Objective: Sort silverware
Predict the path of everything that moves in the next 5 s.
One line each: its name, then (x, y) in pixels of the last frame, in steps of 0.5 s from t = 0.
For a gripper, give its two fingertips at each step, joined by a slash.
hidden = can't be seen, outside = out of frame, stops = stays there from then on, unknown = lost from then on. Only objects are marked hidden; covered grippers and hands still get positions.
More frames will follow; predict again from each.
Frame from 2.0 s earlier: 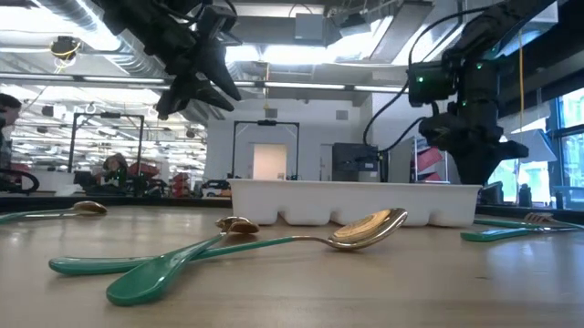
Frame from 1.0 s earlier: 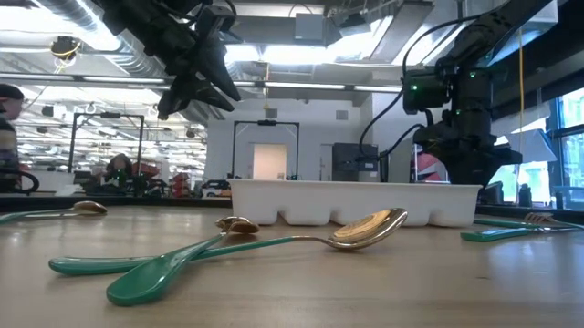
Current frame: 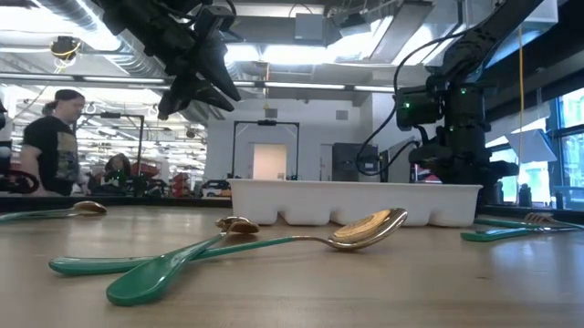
robot's right gripper: (458, 217)/(469, 218) (467, 224)/(475, 225) (452, 214)/(453, 214) (456, 213)/(458, 214) (453, 213)/(460, 213) (451, 213)/(459, 214) (447, 215)/(454, 215) (464, 226)/(471, 226) (458, 218)/(459, 218) stops

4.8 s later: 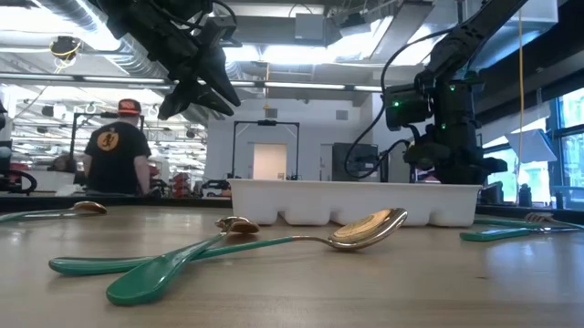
robot's right gripper: (459, 216)/(462, 216) (477, 215)/(480, 215) (459, 216)/(462, 216) (451, 215)/(461, 215) (451, 220)/(460, 221) (459, 226)/(465, 227) (462, 223)/(465, 223) (471, 213)/(471, 213) (467, 212)/(467, 212) (451, 212)/(458, 212) (460, 228)/(468, 228)

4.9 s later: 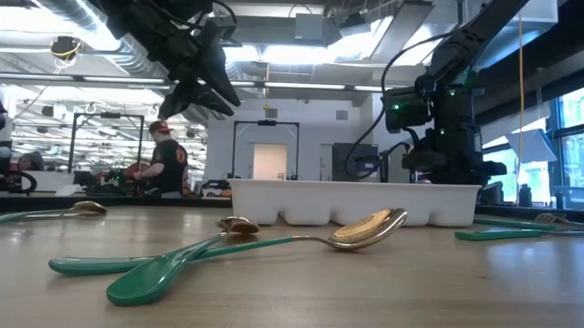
gold spoon with green handle: (49, 212) (49, 212) (49, 212) (49, 212) (49, 212) (49, 212) (49, 212) (49, 212) (49, 212) (64, 205) (104, 188)
gold knife with green handle: (27, 217) (27, 217) (27, 217) (27, 217) (27, 217) (27, 217) (27, 217) (27, 217) (27, 217) (32, 217) (44, 219)
robot's left gripper: (233, 115)/(238, 108) (233, 115)/(238, 108) (233, 115)/(238, 108) (230, 92)/(235, 84) (141, 101)/(147, 92) (67, 148)/(78, 145) (75, 191)/(87, 187) (75, 203)/(87, 200) (69, 212)/(82, 211) (73, 216)/(74, 216) (116, 188)/(117, 188)
robot's right gripper: (456, 224)/(463, 224) (459, 225)/(460, 225) (462, 221)/(462, 221) (467, 195)/(467, 195) (440, 134)/(440, 134) (411, 107)/(411, 107) stops

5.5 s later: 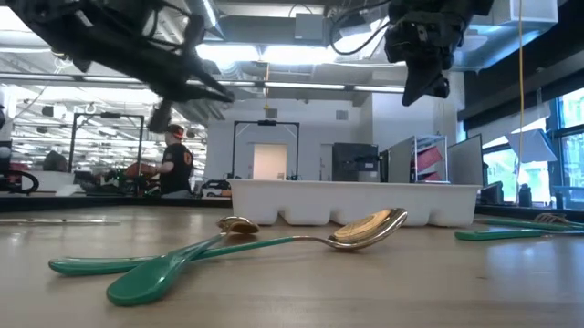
white cutlery tray: (355, 203) (355, 203) (339, 203) (327, 202) stops
gold spoon with green handle: (222, 95) (291, 126) (306, 131) (314, 133) (290, 131) (274, 169) hidden hidden hidden hidden hidden
robot's left gripper: (234, 102)/(234, 101) (293, 132)/(294, 132) (311, 167)/(312, 166) (317, 138)/(318, 136) (285, 138)/(287, 136) (277, 175)/(278, 174) (275, 184)/(283, 175) (294, 130)/(299, 119) (266, 54)/(273, 33) (197, 116)/(214, 99) (206, 174)/(229, 158)
robot's right gripper: (404, 104)/(404, 104) (391, 98)/(391, 99) stops

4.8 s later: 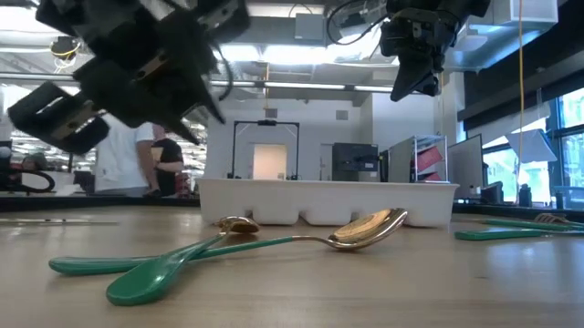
gold spoon with green handle: (182, 258) (182, 258) (169, 253) (157, 249) (161, 245) (250, 134) (271, 137) (271, 160) hidden hidden hidden
robot's left gripper: (198, 143)/(219, 126) (190, 211)/(214, 200) (194, 241)/(219, 232) (176, 248)/(199, 242) (187, 245)/(191, 244) (273, 114)/(275, 113) (285, 146)/(286, 145) (271, 171)/(273, 170) (274, 191)/(276, 190) (274, 190)/(276, 190) (268, 198)/(276, 195)

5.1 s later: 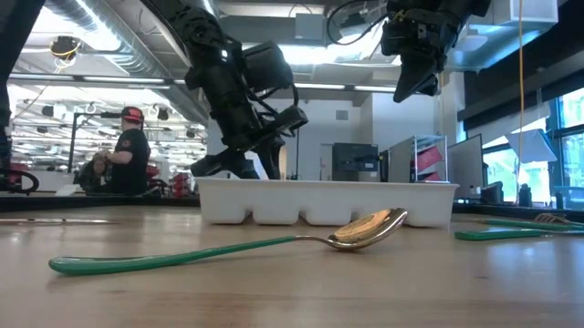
gold knife with green handle: (38, 221) (38, 221) (38, 221) (38, 221) (38, 221) (38, 221) (38, 221) (38, 221) (39, 221) (42, 220) (56, 219)
robot's left gripper: (267, 201)/(278, 196) (271, 145)/(282, 134) (70, 121)/(72, 112) (50, 125)/(44, 118) outside outside outside outside outside outside (1, 228)/(1, 228)

